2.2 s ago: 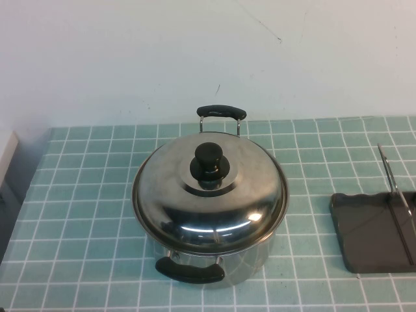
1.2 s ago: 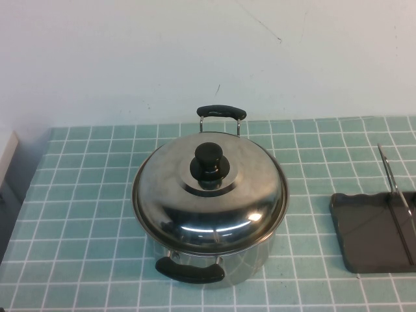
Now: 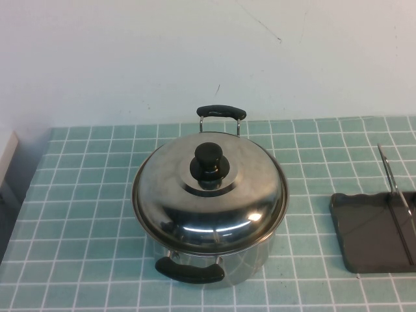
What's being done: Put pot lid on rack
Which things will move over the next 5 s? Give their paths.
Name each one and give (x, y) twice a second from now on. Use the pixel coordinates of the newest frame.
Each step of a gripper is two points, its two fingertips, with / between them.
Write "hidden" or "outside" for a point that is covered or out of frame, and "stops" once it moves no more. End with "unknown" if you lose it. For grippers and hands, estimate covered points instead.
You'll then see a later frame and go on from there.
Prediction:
steel pot lid with black knob: (210, 192) (210, 192) (210, 192) (210, 192) (211, 192) (234, 197) (264, 203) (293, 209) (300, 192) (318, 192) (366, 209)
robot's left gripper: outside (107, 126)/(107, 126) (188, 132)/(189, 133) (209, 128)/(241, 153) (219, 146)/(236, 157) (226, 96)/(246, 111) (260, 116)/(279, 125) (275, 130)/(293, 140) (276, 125)/(295, 136) (298, 96)/(317, 109) (368, 160)/(389, 178)

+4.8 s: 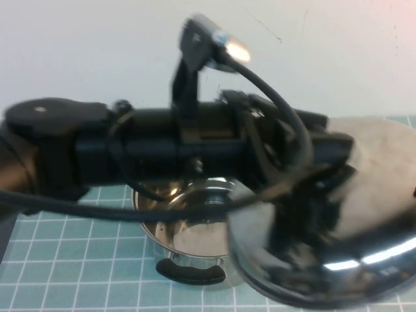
steel pot lid with black knob: (343, 213) (400, 204) hidden (415, 166) (414, 170) (414, 177) (414, 182) stops
robot's left gripper: (330, 131)/(349, 146) (365, 158)/(386, 176) (345, 128)/(377, 164) (271, 82)/(272, 83) (232, 149)/(233, 150) (213, 152)/(213, 152) (139, 153)/(140, 153) (3, 234)/(4, 234) outside outside outside
robot's right gripper: outside outside outside outside (409, 167)/outside (405, 168)/outside outside outside outside outside outside

